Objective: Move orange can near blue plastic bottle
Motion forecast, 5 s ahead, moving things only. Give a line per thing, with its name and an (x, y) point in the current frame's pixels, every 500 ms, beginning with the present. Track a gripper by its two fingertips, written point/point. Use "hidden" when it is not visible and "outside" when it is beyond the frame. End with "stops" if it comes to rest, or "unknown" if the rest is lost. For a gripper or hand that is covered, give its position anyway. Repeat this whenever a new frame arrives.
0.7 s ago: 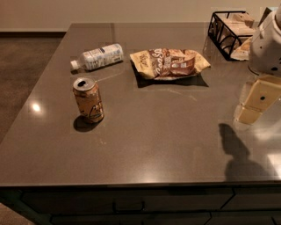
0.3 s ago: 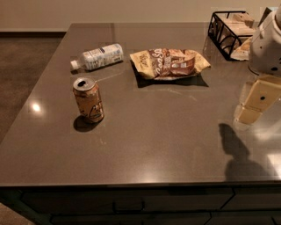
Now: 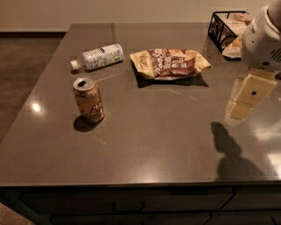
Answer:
orange soda can: (89, 100) (89, 100) (89, 100) (89, 100) (89, 100) (89, 100) (89, 100) (87, 100) (91, 85) (97, 63) (100, 53)
robot gripper with yellow fingers: (231, 123)/(224, 53) (193, 114)/(194, 48) (158, 109)/(165, 47) (123, 107)/(137, 49) (101, 110)/(118, 54) (85, 114)/(103, 61) (76, 114)/(91, 72) (75, 106)/(86, 83) (80, 87)/(88, 72) (87, 64)/(95, 50) (89, 52)/(97, 40)

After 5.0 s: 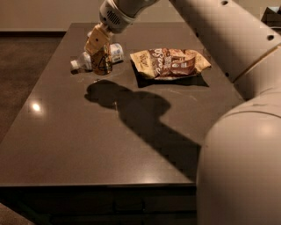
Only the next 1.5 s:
orange soda can: (100, 53) (98, 53) (95, 52) (95, 56)
robot gripper with yellow fingers: (89, 52)/(97, 40) (87, 52)/(94, 40) (84, 51)/(91, 40) (83, 55)/(90, 43)

